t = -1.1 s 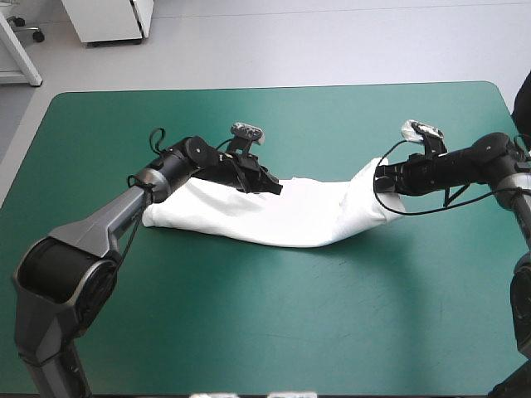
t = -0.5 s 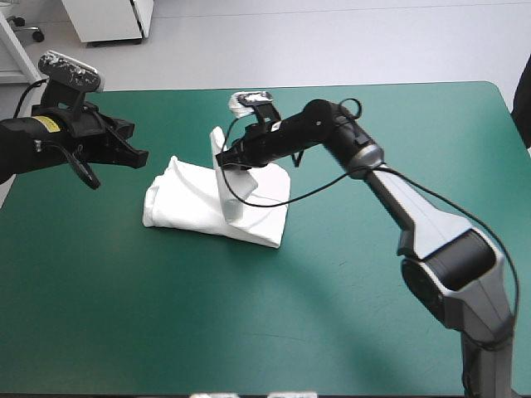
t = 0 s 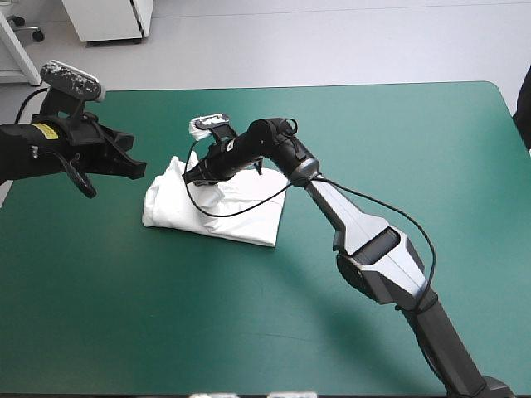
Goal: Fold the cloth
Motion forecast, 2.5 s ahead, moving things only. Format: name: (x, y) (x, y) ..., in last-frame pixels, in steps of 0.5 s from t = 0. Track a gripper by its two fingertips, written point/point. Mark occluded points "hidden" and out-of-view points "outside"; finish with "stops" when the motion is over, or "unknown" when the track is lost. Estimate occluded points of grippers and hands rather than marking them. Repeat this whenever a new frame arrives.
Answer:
white cloth: (217, 201) (216, 203) (216, 203) (216, 203) (233, 202) (262, 199)
right gripper: (184, 181)/(183, 176) (169, 195)/(165, 190) (218, 187)/(210, 176) (258, 198)/(256, 184) (287, 201)/(287, 188) (312, 189)/(309, 180)

